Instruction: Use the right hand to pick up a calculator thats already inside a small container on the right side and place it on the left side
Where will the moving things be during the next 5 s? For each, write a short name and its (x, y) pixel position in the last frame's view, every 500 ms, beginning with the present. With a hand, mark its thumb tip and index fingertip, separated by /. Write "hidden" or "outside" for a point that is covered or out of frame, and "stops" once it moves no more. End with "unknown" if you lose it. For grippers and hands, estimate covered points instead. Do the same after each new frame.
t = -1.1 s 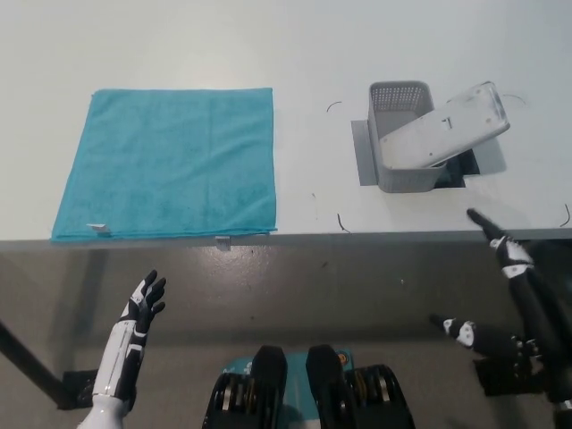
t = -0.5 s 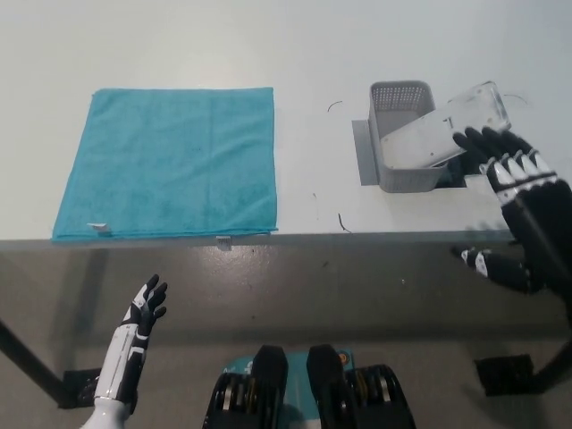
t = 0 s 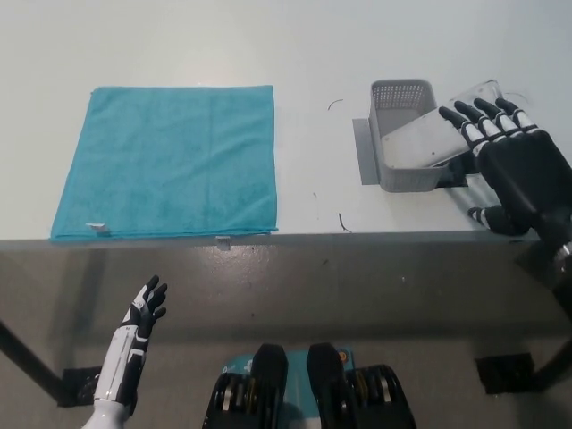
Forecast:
white calculator: (445, 127) (445, 127) (445, 127) (445, 127) (445, 124) (444, 116) (434, 105) (422, 4) (314, 4) (174, 39) (135, 76)
left robot hand: (134, 307)/(156, 277) (133, 306)/(154, 276) (132, 306)/(154, 276) (131, 311)/(153, 281) (132, 312)/(154, 282) (134, 314)/(156, 284) (134, 312)/(155, 282) (127, 300)/(148, 270) stops
right robot hand: (469, 213)/(440, 110) (486, 196)/(449, 102) (476, 185)/(439, 96) (464, 175)/(430, 97) (454, 157)/(433, 95) (448, 140)/(445, 93) (438, 126)/(436, 84) (402, 11)/(409, 0) (304, 17)/(302, 0) (186, 59)/(185, 19) (146, 99)/(147, 55)

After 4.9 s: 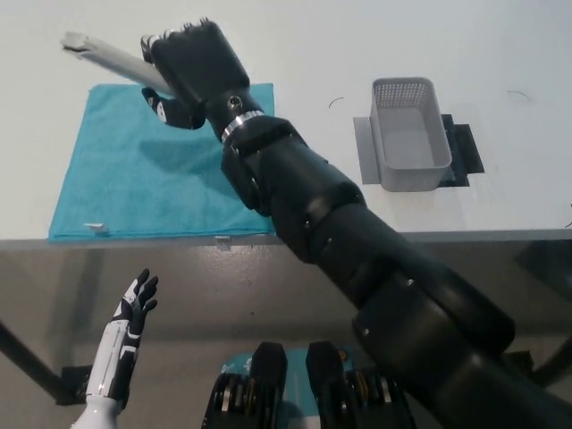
white calculator: (133, 69) (140, 105) (175, 143) (202, 160) (205, 166) (209, 176) stops
left robot hand: (124, 299)/(147, 270) (124, 301)/(146, 271) (124, 317)/(146, 286) (124, 320)/(147, 290) (125, 320)/(147, 290) (127, 324)/(149, 293) (128, 330)/(151, 300) (131, 325)/(153, 296) (134, 301)/(155, 272) (135, 261)/(156, 233) (135, 259)/(156, 231)
right robot hand: (146, 91)/(146, 47) (148, 129)/(150, 86) (182, 166)/(183, 125) (216, 180)/(206, 104) (223, 186)/(214, 107) (181, 104)/(185, 5) (214, 158)/(224, 59) (286, 237)/(310, 140) (341, 280)/(379, 172) (410, 317)/(462, 203) (415, 341)/(458, 248)

